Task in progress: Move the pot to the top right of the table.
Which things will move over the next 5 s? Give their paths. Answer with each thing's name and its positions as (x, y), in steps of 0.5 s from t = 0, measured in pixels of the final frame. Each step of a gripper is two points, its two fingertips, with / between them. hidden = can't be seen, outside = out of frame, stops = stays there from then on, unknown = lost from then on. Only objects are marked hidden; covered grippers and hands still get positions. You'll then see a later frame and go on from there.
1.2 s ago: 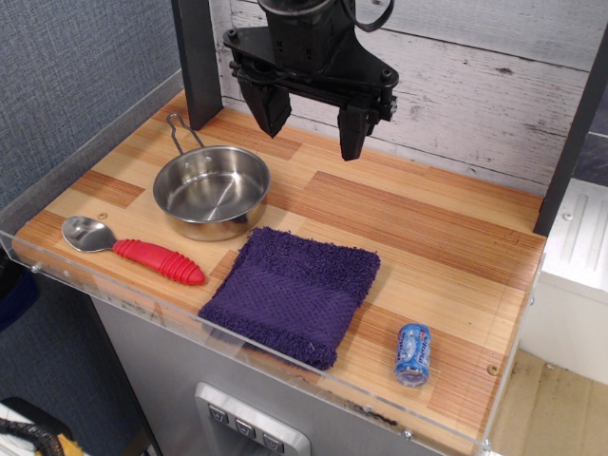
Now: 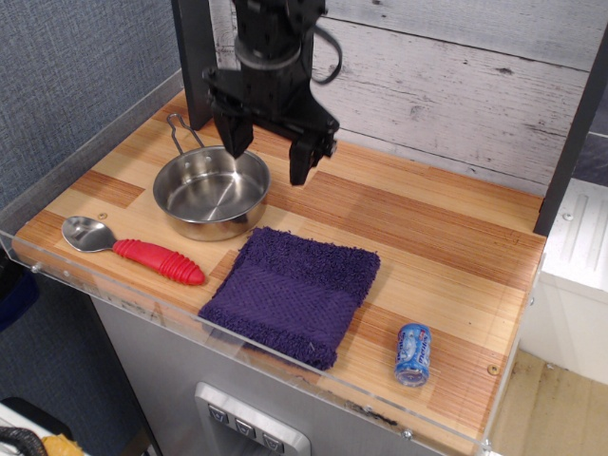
small steel pot: (211, 190) (211, 190) (211, 190) (204, 191) (193, 193) (246, 168) (299, 143) (359, 156) (407, 187) (429, 205) (441, 212)
black robot gripper: (236, 158)/(297, 184) (226, 182)/(286, 207) (221, 203)/(272, 221) (227, 206)/(257, 217) (231, 200)/(245, 207) (283, 176)/(298, 184) (336, 151)/(351, 161) (399, 169)/(415, 179) (451, 204)/(467, 214) (473, 220)/(492, 232) (476, 225)/(514, 246)

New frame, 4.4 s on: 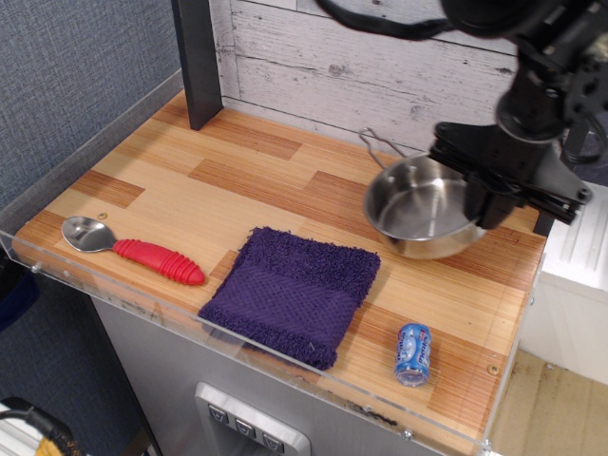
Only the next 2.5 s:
small steel pot: (427, 203) (439, 211) (451, 218) (461, 224) stops
black robot gripper: (472, 219)/(487, 229) (476, 224)/(510, 243) (479, 228)/(532, 257) (483, 223)/(553, 260) (490, 178)/(568, 216) (421, 128)/(503, 162)

